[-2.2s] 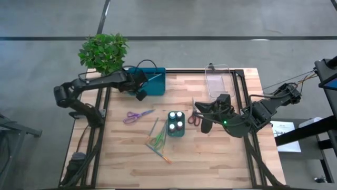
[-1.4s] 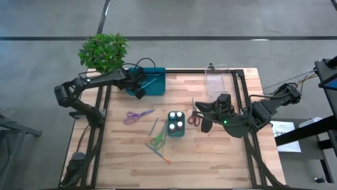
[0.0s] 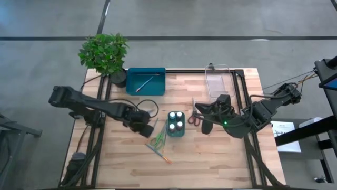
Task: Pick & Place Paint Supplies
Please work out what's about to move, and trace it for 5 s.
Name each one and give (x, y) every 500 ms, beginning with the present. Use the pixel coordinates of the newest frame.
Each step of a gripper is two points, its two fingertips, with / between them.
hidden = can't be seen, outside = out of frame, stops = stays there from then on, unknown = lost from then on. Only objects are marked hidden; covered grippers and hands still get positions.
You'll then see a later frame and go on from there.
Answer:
slim blue paintbrush: (152, 130) (152, 130) (152, 130) (152, 130) (152, 130) (152, 130) (153, 131) (153, 129) (151, 119) (148, 100) (144, 81)
robot's left gripper: (143, 132)/(146, 134) (143, 139)/(147, 141) (147, 142)/(149, 142) (144, 141)/(146, 142) (145, 141)/(147, 142) (145, 141)/(147, 142) (146, 143)/(147, 145) (145, 142)/(145, 142) (146, 133)/(146, 133) (142, 105)/(142, 105) (135, 86)/(135, 86)

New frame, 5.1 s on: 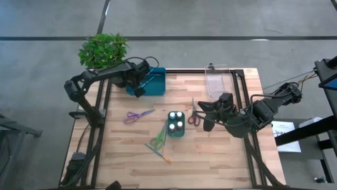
slim blue paintbrush: (144, 77) (148, 86) (146, 86) stops
robot's left gripper: (134, 86)/(134, 86) (132, 82)/(134, 84) (136, 87)/(138, 91) (138, 121)/(136, 126) (141, 141)/(138, 146) (144, 133)/(143, 139) (135, 139)/(133, 145) (131, 143)/(129, 149) stops
robot's right gripper: (199, 103)/(199, 103) (199, 102)/(199, 102) (199, 102)/(199, 102) (199, 102)/(199, 102) (198, 104)/(198, 104) (185, 143)/(185, 143) (174, 155)/(174, 155) (172, 173)/(174, 165) (170, 171)/(173, 164) (166, 163)/(169, 156) (166, 163)/(170, 156)

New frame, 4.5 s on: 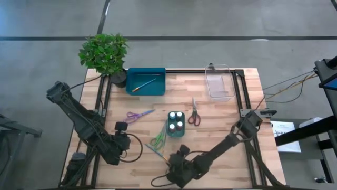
blue paintbrush with wide orange bristles: (158, 153) (158, 153) (158, 153) (157, 160) (154, 161) (159, 143) (160, 136) (150, 132) (140, 125) (137, 122) (137, 121)
robot's left gripper: (130, 142)/(129, 148) (130, 141)/(128, 147) (129, 142)/(127, 148) (129, 142)/(127, 148) (126, 143)/(125, 149) (128, 139)/(127, 146) (146, 133)/(145, 140) (143, 125)/(141, 131) (140, 119)/(138, 126) stops
robot's right gripper: (166, 163)/(169, 156) (166, 163)/(170, 156) (168, 162)/(170, 158) (169, 164)/(169, 164) (165, 170)/(165, 170) (174, 158)/(174, 158) (174, 150)/(174, 150) (166, 146)/(166, 146) (156, 135)/(156, 135) (155, 134)/(155, 134) (155, 132)/(155, 132)

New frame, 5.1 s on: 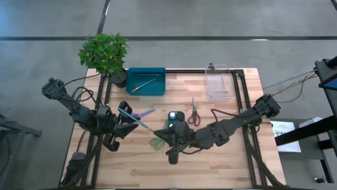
blue paintbrush with wide orange bristles: (137, 121) (137, 121) (137, 121) (139, 122) (141, 123) (143, 123) hidden (150, 80) stops
robot's left gripper: (140, 120)/(138, 126) (139, 122)/(139, 123) (139, 122)/(139, 123) (141, 123)/(140, 124) (142, 124)/(141, 125) (149, 125)/(149, 127) (156, 100)/(157, 102) (149, 78)/(150, 79) (144, 77)/(145, 78) stops
robot's right gripper: (155, 132)/(155, 132) (155, 132)/(155, 132) (154, 134)/(154, 133) (154, 139)/(156, 128) (169, 143)/(173, 131) (183, 152)/(188, 143) (185, 151)/(191, 143) (186, 150)/(193, 142) stops

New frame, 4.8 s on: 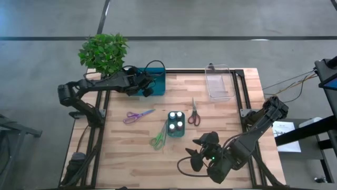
robot's left gripper: (143, 77)/(145, 79) (143, 73)/(146, 77) (150, 99)/(150, 104) (148, 113)/(148, 118) (148, 126)/(147, 131) (147, 144)/(145, 149) (144, 155)/(143, 160) (152, 172)/(152, 178) (164, 154)/(167, 159) (161, 150)/(164, 153) (161, 149)/(164, 152)
robot's right gripper: (186, 149)/(193, 141) (186, 148)/(193, 141) (186, 148)/(192, 140) (185, 149)/(191, 141) (185, 151)/(191, 143) (185, 154)/(191, 146) (185, 154)/(190, 146) (187, 154)/(192, 144) (195, 140)/(200, 129) (199, 130)/(206, 120) (198, 127)/(205, 118)

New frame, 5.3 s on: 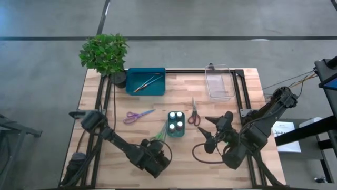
thin gray-blue paintbrush: (165, 138) (165, 138) (166, 140) (163, 142) (162, 147) (163, 144) (165, 132) (175, 117) stops
teal holder with four paint bottles: (176, 123) (176, 123) (182, 124) stops
robot's left gripper: (160, 148)/(164, 151) (160, 148)/(162, 151) (160, 150)/(160, 150) (156, 149)/(156, 149) (153, 158)/(153, 158) (156, 158)/(156, 158) (160, 140)/(160, 140) (166, 128)/(166, 128) stops
robot's right gripper: (198, 127)/(205, 118) (199, 126)/(206, 117) (199, 126)/(205, 117) (199, 125)/(206, 117) (198, 125)/(205, 117) (197, 123)/(204, 116) (192, 126)/(197, 121) (182, 118)/(188, 114) (177, 116)/(182, 111) (178, 115)/(181, 112) (179, 113)/(179, 113)

